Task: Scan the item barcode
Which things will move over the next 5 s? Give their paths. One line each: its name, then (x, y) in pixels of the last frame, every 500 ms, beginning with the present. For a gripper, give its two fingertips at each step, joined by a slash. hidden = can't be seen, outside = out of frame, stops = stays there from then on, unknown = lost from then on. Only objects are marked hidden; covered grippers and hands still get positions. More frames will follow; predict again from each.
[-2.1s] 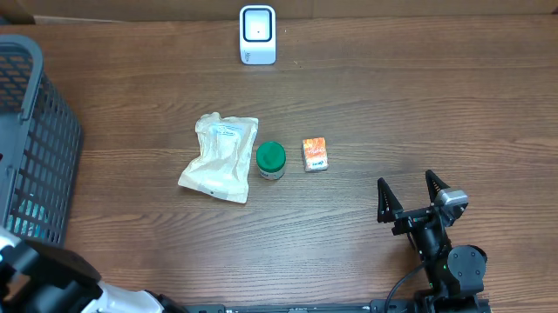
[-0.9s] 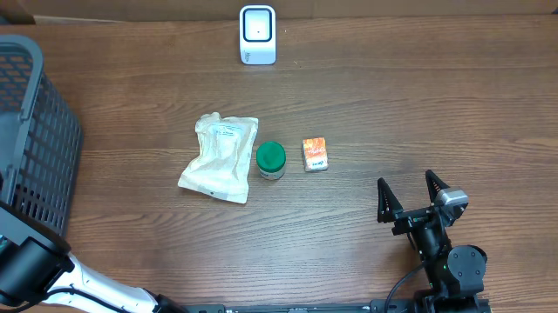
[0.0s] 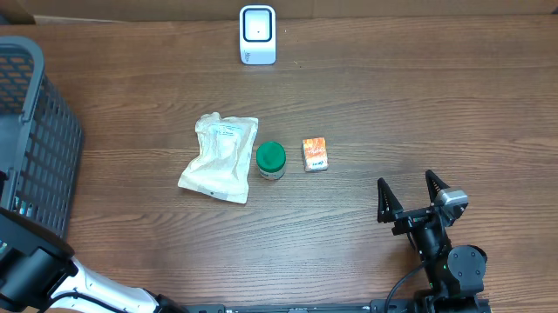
small teal tissue pack: (26, 210) (28, 211) hidden hidden hidden hidden (31, 71) (193, 82) (301, 114) (321, 124) (326, 126)
robot's left gripper: (0, 211)/(0, 211) outside outside/(20, 196) (13, 238)/(37, 208) (20, 223)/(21, 222) (2, 215)/(3, 213) outside (214, 74)/(215, 74) (317, 108)/(318, 108) (319, 122)/(336, 127) (300, 97)/(324, 103)

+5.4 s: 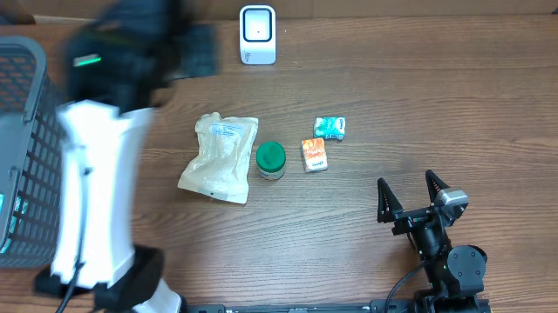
robot's left gripper: (163, 61)/(202, 55) outside outside outside/(2, 177) outside outside/(16, 192) (4, 211)/(4, 210) outside outside outside/(6, 202) outside/(16, 220)

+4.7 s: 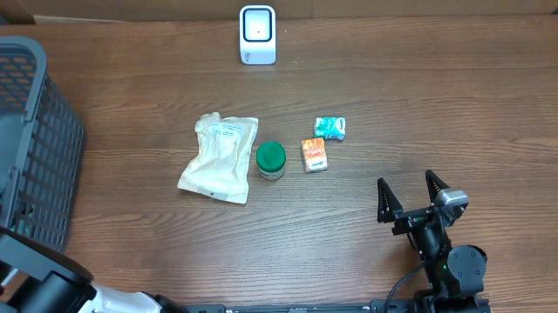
light blue crinkled packet: hidden hidden hidden hidden (124, 101) (161, 140) (177, 169) stops
robot's left gripper: outside/(7, 213) outside/(13, 220) outside/(0, 230) outside (77, 96)/(78, 96) (172, 147)/(172, 147) (160, 167)/(196, 159) (149, 161)/(195, 150) (20, 153)/(80, 123) outside/(38, 138) outside/(40, 136)

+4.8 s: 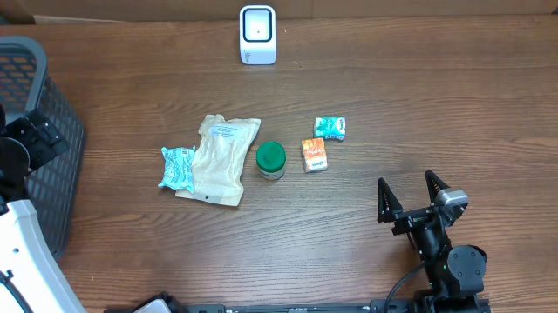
small teal tissue pack: (330, 128) (330, 128) (330, 128) (330, 128) (330, 128) (330, 128) (330, 128) (330, 128) (330, 128) (330, 130) (339, 139)
robot's right gripper: (380, 183)/(423, 173) (380, 183)/(423, 173) (380, 183)/(423, 173) (380, 183)/(423, 173) (368, 192)/(408, 174) (368, 170)/(408, 151) (349, 89)/(385, 82) (336, 102)/(360, 102) (338, 107)/(354, 106) (333, 119)/(344, 119) (345, 134)/(345, 134)

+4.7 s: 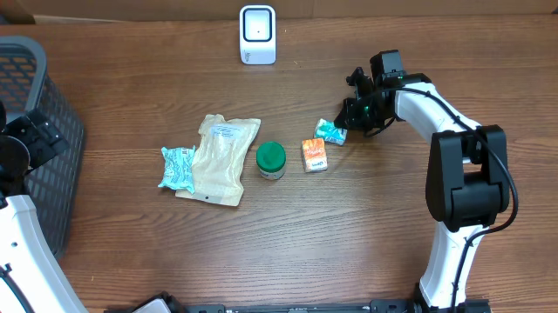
small teal tissue pack: (330, 131) (345, 145) (350, 150) (344, 148) (338, 145) (337, 145) (336, 144) (334, 145) (329, 150) (303, 111) (303, 90)
orange tissue pack: (314, 155) (313, 158) (313, 159) (312, 159) (312, 159) (312, 159) (312, 159) (311, 160) (309, 162) stops
robot's right gripper: (338, 126)/(340, 126) (357, 137)/(357, 137) (355, 140)/(372, 144) (381, 165)/(381, 165) (351, 166)/(351, 166) (332, 150)/(340, 151) (347, 139)/(360, 142) (343, 148)/(352, 150) (337, 155)/(337, 155) (314, 121)/(314, 121) (313, 105)/(313, 105)

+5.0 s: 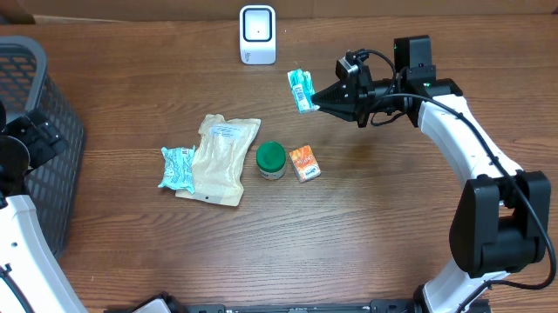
small teal tissue pack: (303, 90) (304, 108) (306, 100) (310, 9) hidden hidden (258, 16) hidden hidden hidden (391, 143)
robot's right gripper: (313, 105)/(313, 105) (311, 104)/(311, 104) (330, 127)/(330, 127) (302, 0)/(302, 0) (270, 8)/(270, 8) (260, 26)/(260, 26) (262, 20)/(262, 20) (265, 24)/(265, 24) (305, 67)/(305, 67) (393, 120)/(393, 120) (403, 164)/(405, 165)

